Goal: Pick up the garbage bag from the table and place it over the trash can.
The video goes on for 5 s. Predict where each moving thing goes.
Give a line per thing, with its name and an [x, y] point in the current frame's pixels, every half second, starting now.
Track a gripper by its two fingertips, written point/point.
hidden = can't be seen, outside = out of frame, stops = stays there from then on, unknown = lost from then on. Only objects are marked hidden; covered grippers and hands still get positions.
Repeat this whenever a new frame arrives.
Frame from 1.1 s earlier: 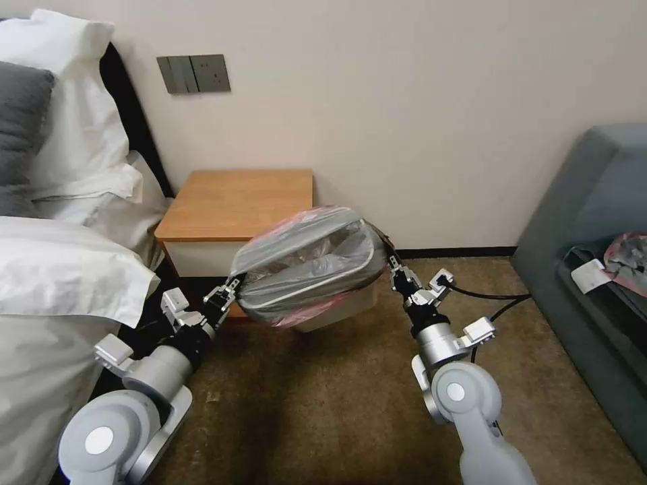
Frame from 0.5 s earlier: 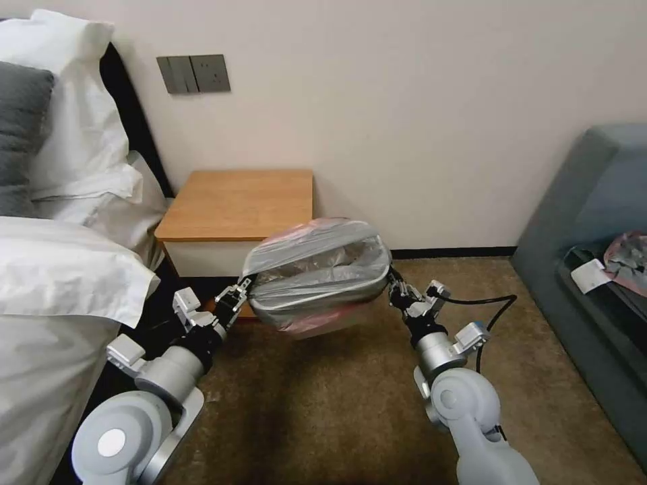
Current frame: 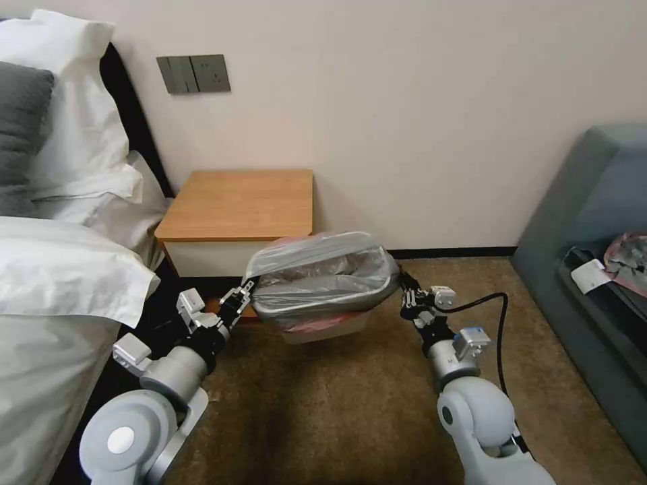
gray plastic garbage bag: [321, 280] [318, 277] [313, 290] [290, 311] [294, 309] [299, 308] [303, 308] [305, 307] [300, 308] [296, 315] [311, 331]
beige rectangular trash can: [321, 288] [318, 285] [313, 296] [290, 316] [293, 314] [298, 313] [303, 313] [304, 312] [299, 313] [296, 319] [310, 336]
robot's left gripper: [255, 277]/[257, 274] [251, 284]/[254, 280] [250, 293]/[253, 291] [237, 302]/[241, 301] [241, 298]/[246, 298] [249, 301]/[253, 300] [250, 296]/[254, 295] [255, 294]/[260, 293] [251, 296]/[256, 295] [239, 301]/[244, 300] [256, 322]/[260, 321]
robot's right gripper: [404, 275]/[402, 275] [429, 287]/[404, 289] [443, 254]/[393, 269] [379, 247]/[360, 268] [327, 293]/[327, 293] [297, 304]/[297, 304] [287, 311]/[287, 311] [286, 310]/[286, 310] [279, 314]/[279, 314] [287, 309]/[287, 309] [326, 286]/[321, 295]

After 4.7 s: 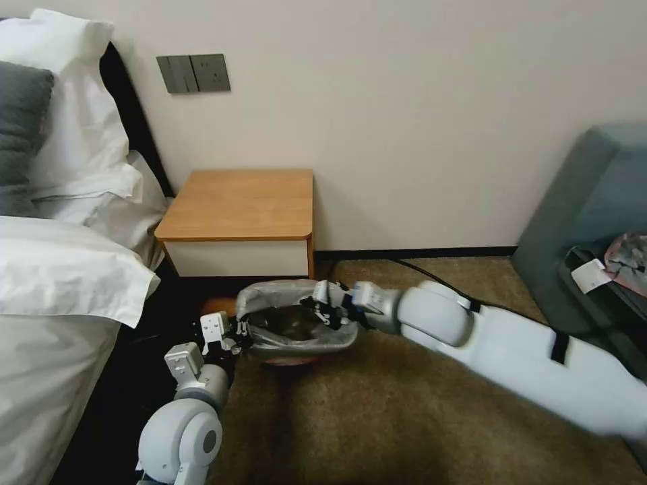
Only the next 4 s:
gray plastic garbage bag: [297, 320] [321, 338] [329, 353] stops
beige rectangular trash can: [297, 324] [318, 344] [324, 357] stops
robot's left gripper: [241, 308]/[246, 307] [264, 328]/[268, 327] [270, 337]/[275, 336] [263, 346]/[285, 338] [246, 348]/[280, 336] [207, 303]/[248, 300] [206, 309]/[247, 307] stops
robot's right gripper: [300, 302]/[300, 302] [346, 279]/[332, 294] [386, 285]/[347, 303] [382, 287]/[342, 305] [381, 285]/[341, 304] [432, 297]/[386, 302] [444, 301]/[397, 304] stops

